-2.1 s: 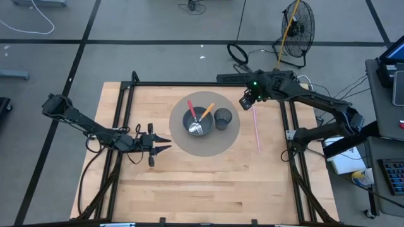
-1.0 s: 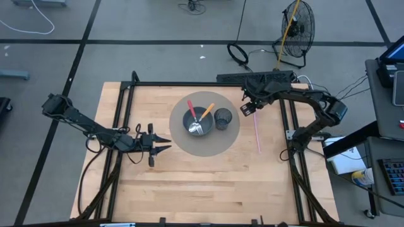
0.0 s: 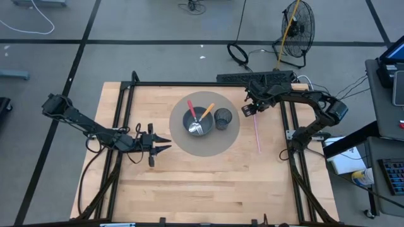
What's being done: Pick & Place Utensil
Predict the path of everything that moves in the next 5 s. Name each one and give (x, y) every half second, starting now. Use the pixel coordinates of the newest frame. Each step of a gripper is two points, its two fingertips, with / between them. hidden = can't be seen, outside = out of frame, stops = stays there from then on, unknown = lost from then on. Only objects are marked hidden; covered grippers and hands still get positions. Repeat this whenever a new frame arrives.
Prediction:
pink straw: (256, 128) (256, 128) (256, 128) (256, 128) (257, 128) (262, 128) (263, 127) (262, 122) (254, 101) (244, 83) (239, 89)
robot's right gripper: (251, 111)/(256, 109) (251, 112)/(257, 110) (251, 112)/(255, 110) (250, 113)/(256, 111) (252, 116)/(257, 115) (255, 117)/(255, 117) (254, 116)/(254, 116) (250, 108)/(250, 108) (250, 90)/(250, 90) (244, 79)/(244, 79) (240, 81)/(240, 81)

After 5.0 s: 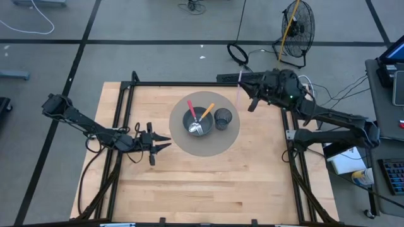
pink straw: (239, 89) (231, 95) (229, 97) (231, 100) (234, 103) (230, 106) (227, 107) stops
robot's right gripper: (240, 81)/(240, 81) (231, 88)/(231, 88) (230, 88)/(230, 88) (231, 93)/(231, 93) (237, 97)/(237, 97) (231, 99)/(231, 99) (228, 99)/(228, 99) (226, 101)/(226, 101) (226, 100)/(227, 99) (225, 102)/(228, 97) (225, 102)/(229, 95)

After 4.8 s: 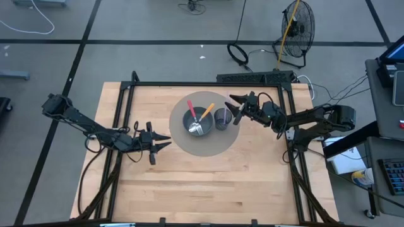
pink straw: (226, 108) (227, 108) (228, 108) (232, 110) (237, 112) stops
robot's right gripper: (225, 102)/(229, 95) (225, 102)/(230, 94) (225, 106)/(231, 97) (227, 110)/(233, 100) (232, 107)/(239, 97) (235, 104)/(243, 93) (244, 99)/(252, 88) (252, 109)/(255, 95) (258, 129)/(256, 116) (258, 135)/(256, 122) (255, 137)/(253, 124)

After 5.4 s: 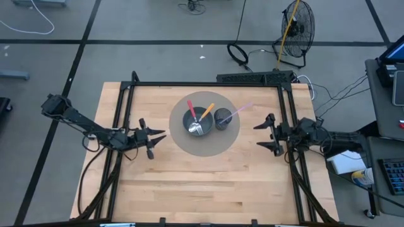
robot's left gripper: (165, 132)/(166, 136) (165, 132)/(166, 136) (166, 125)/(167, 130) (164, 125)/(164, 129) (161, 126)/(161, 130) (158, 129)/(158, 134) stops

